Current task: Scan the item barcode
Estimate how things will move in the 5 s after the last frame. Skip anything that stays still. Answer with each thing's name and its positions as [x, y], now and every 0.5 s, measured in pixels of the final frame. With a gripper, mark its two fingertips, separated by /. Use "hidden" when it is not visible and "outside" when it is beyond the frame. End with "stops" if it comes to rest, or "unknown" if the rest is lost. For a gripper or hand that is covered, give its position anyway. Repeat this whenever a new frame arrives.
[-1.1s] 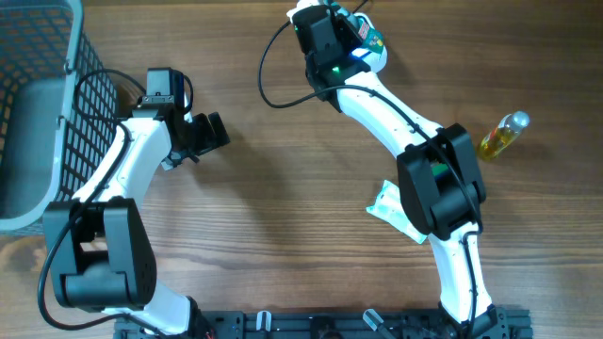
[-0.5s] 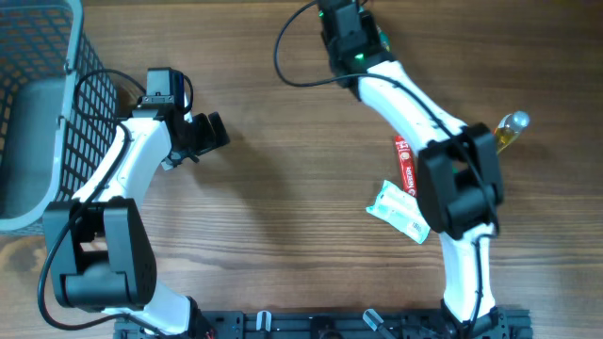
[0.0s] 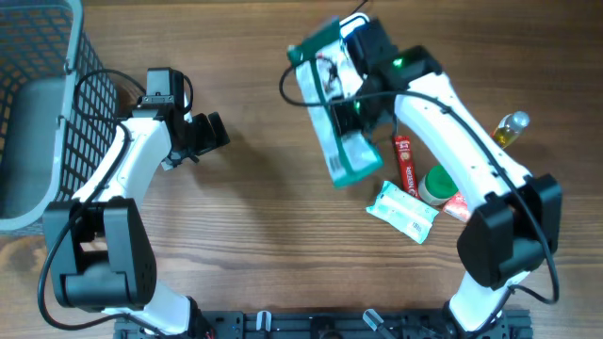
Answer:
green and white 3M packet: [334, 104] [331, 152] stops
robot's right gripper: [338, 130]/[339, 130] [335, 146]/[366, 144] [320, 115]/[362, 113] [317, 108]/[359, 106] [323, 80]/[370, 77] [426, 72]/[493, 63] [482, 144]/[548, 129] [457, 167]/[510, 158] [424, 177]/[474, 169] stops

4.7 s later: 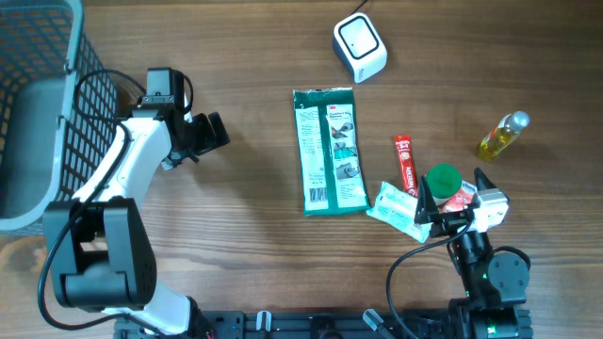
robot's left gripper: [186, 155]/[224, 137] [186, 155]/[224, 137] [167, 113]/[216, 100] [164, 191]/[213, 179] [140, 153]/[195, 171] [171, 165]/[216, 173] [181, 178]/[226, 182] stops

